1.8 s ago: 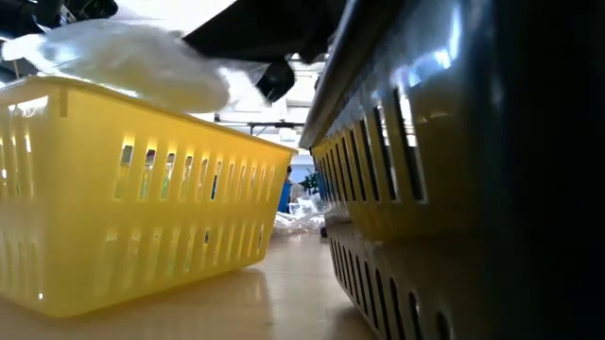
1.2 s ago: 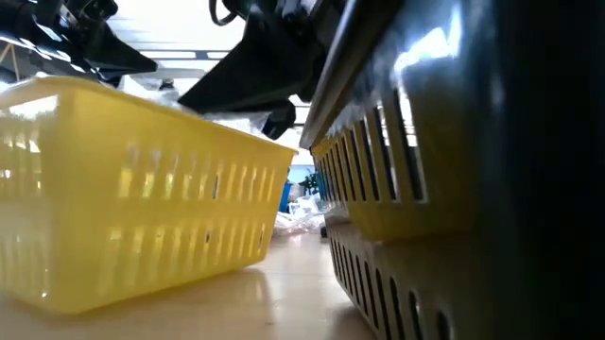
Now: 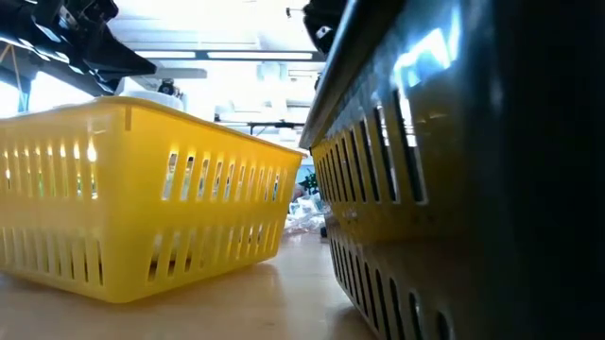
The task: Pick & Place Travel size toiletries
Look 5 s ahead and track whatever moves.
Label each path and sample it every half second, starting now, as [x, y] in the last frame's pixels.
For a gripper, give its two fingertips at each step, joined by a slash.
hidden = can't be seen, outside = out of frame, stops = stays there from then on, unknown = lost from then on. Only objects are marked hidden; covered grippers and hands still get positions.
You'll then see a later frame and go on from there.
robot's right gripper: [311, 33]/[307, 37] [350, 67]/[350, 67] [374, 95]/[374, 95] [375, 130]/[375, 130] [376, 154]/[376, 154] [380, 172]/[380, 172] [388, 184]/[388, 186] [376, 239]/[375, 237] [376, 254]/[373, 251] [375, 246]/[375, 246] [369, 132]/[367, 133]

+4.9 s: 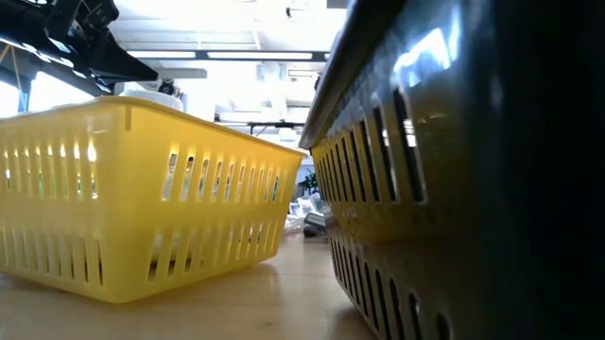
robot's right gripper: [364, 157]/[363, 157] [396, 105]/[394, 106] [414, 85]/[408, 86] [382, 131]/[376, 128] [392, 154]/[381, 143] [406, 121]/[376, 98] [478, 40]/[429, 34] outside [418, 71]/[407, 77] [399, 101]/[391, 108] [386, 121]/[377, 130]

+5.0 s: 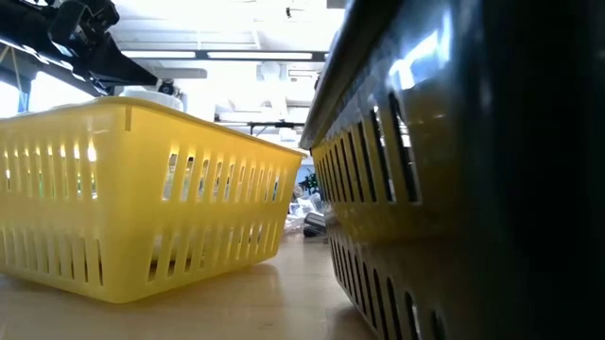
robot's right gripper: [386, 121]/[377, 130] [415, 175]/[406, 182] [418, 178]/[399, 190] [470, 272]/[432, 267] [443, 296]/[412, 280] [409, 298]/[406, 296] [398, 141]/[397, 141] [596, 96]/[595, 96] outside outside outside

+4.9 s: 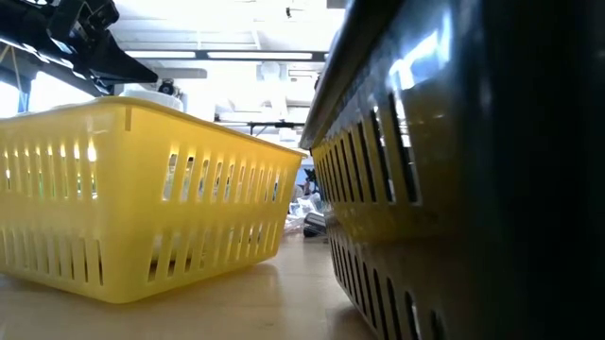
robot's right gripper: outside outside/[580, 145] [448, 126]/[448, 135] [447, 163]/[456, 166] [472, 211]/[490, 213] [481, 236]/[515, 234] [489, 279]/[510, 271] [484, 271]/[493, 268] [452, 216]/[459, 219] [376, 110]/[380, 120] [309, 92]/[310, 99]

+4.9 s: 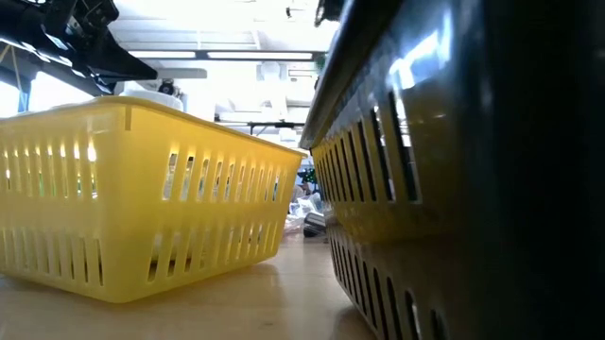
robot's left gripper: [159, 77]/[159, 77] [160, 76]/[160, 76] [159, 76]/[159, 76] [159, 77]/[159, 77] [159, 77]/[159, 77] [159, 77]/[159, 77] [159, 77]/[159, 77] [175, 37]/[175, 37] [276, 48]/[276, 46] [332, 130]/[342, 126] [333, 201]/[347, 199]
robot's right gripper: [326, 92]/[328, 99] [247, 120]/[249, 123] [230, 173]/[234, 177] [233, 179]/[238, 184] [222, 163]/[229, 173] outside outside outside [480, 19]/[480, 19] [507, 12]/[507, 12] [531, 3]/[531, 4]

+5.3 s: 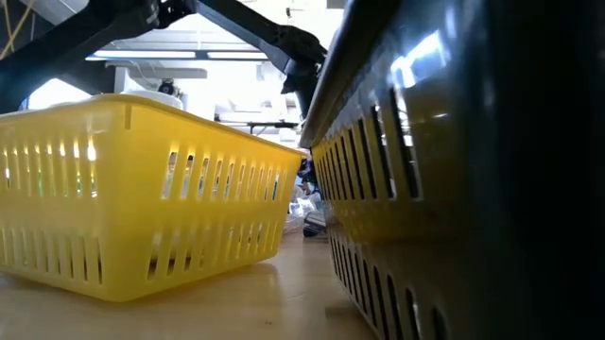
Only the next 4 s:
bluish clear toiletry packet: [308, 206] [308, 204] [308, 202] [306, 204] hidden hidden [130, 47] hidden hidden
robot's left gripper: [336, 206]/[353, 204] [338, 218]/[354, 218] [341, 218]/[349, 218] [342, 210]/[345, 210] [350, 128]/[351, 127] [274, 39]/[275, 38] [125, 96]/[125, 96] [100, 152]/[100, 152] [95, 160]/[94, 160]
robot's right gripper: [533, 2]/[533, 2] [527, 5]/[527, 5] [527, 6]/[527, 6] [528, 11]/[528, 11] [528, 12]/[528, 12] [528, 16]/[528, 16] stops

